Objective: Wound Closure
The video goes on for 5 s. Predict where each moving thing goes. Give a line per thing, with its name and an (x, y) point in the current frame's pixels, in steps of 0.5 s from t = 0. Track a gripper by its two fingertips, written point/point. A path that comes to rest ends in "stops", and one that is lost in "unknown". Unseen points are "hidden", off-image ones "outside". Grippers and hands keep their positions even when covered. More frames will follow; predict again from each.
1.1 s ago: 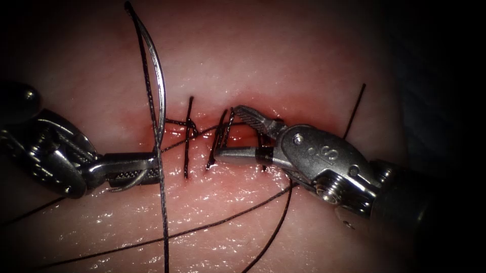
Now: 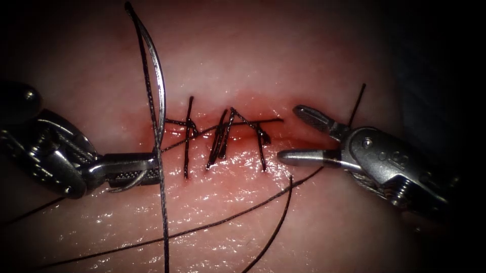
black suture thread: (166, 203) (166, 203) (167, 203) (165, 205) (152, 209) (141, 205) (133, 197) (125, 193) stops
right gripper: (295, 109)/(278, 156) (301, 151)/(291, 204) (291, 174)/(287, 210) (281, 198)/(281, 208) (272, 231)/(272, 241) outside outside outside outside outside (294, 199)/(291, 259)

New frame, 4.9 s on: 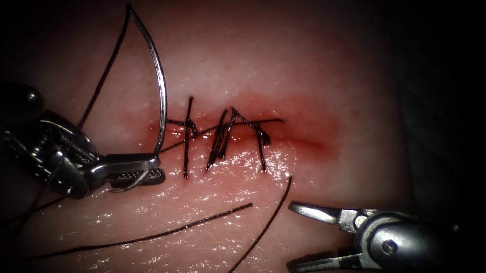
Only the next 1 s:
right gripper: (290, 206)/(287, 266) (309, 174)/(305, 229) (315, 161)/(310, 213)

